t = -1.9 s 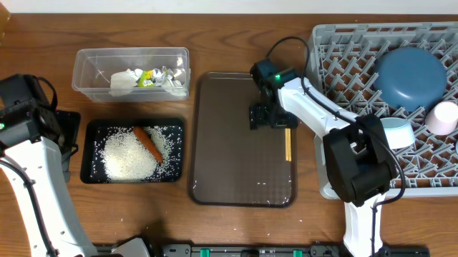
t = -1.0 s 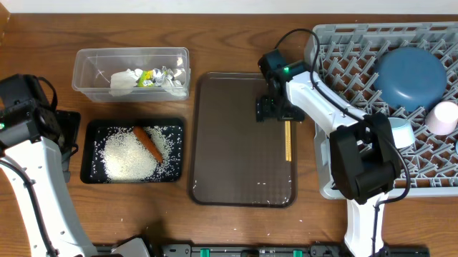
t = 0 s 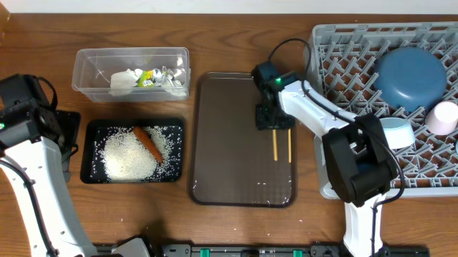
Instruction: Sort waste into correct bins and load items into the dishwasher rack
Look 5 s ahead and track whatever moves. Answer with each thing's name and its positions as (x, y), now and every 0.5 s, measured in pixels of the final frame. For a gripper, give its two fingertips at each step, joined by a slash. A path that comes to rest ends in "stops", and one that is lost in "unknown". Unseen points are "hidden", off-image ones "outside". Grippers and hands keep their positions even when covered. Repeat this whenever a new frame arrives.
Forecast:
wooden chopstick: (273, 123) (276, 106) (308, 84) (335, 78) (327, 94) stops
wooden chopstick: (289, 124) (289, 124) (289, 124) (289, 124) (289, 124) (289, 124) (289, 124) (289, 124) (283, 125) (294, 117) (309, 107)
robot's right gripper: (265, 127)/(275, 127) (266, 124)/(266, 124) (340, 69)/(340, 69) (323, 79)/(341, 80) (306, 83)/(327, 85) (266, 105)/(290, 104) (266, 123)/(288, 124) (267, 128)/(289, 129) (270, 132)/(288, 132) (277, 125)/(277, 125) (328, 76)/(328, 76)

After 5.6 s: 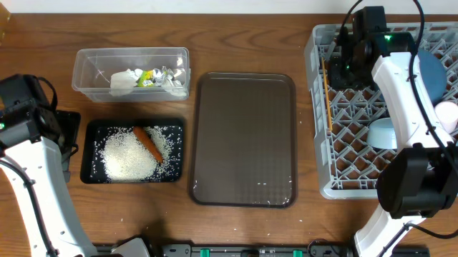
robot's left gripper: (59, 171)/(68, 130) (59, 171)/(68, 130) (59, 171)/(68, 130) (59, 171)/(68, 130) (59, 171)/(68, 130) (59, 171)/(68, 130) (59, 171)/(68, 130) (59, 171)/(68, 130) (59, 171)/(68, 130) (59, 171)/(68, 130) (57, 182)/(67, 141)
robot's right gripper: (331, 83)/(341, 83) (332, 103)/(347, 105) (321, 166)/(364, 167) (327, 179)/(371, 182) (324, 147)/(363, 142) (325, 147)/(364, 138) (325, 150)/(363, 143) (327, 150)/(367, 142) stops

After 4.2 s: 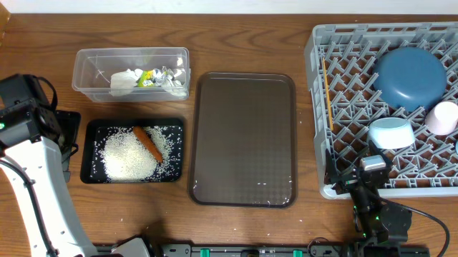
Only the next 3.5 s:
robot's left gripper: (59, 171)/(68, 130) (58, 171)/(68, 130) (70, 195)/(83, 153) (107, 174)/(127, 145) (120, 163)/(148, 146) (115, 152)/(150, 142) (116, 149)/(154, 143) (117, 149)/(154, 143)

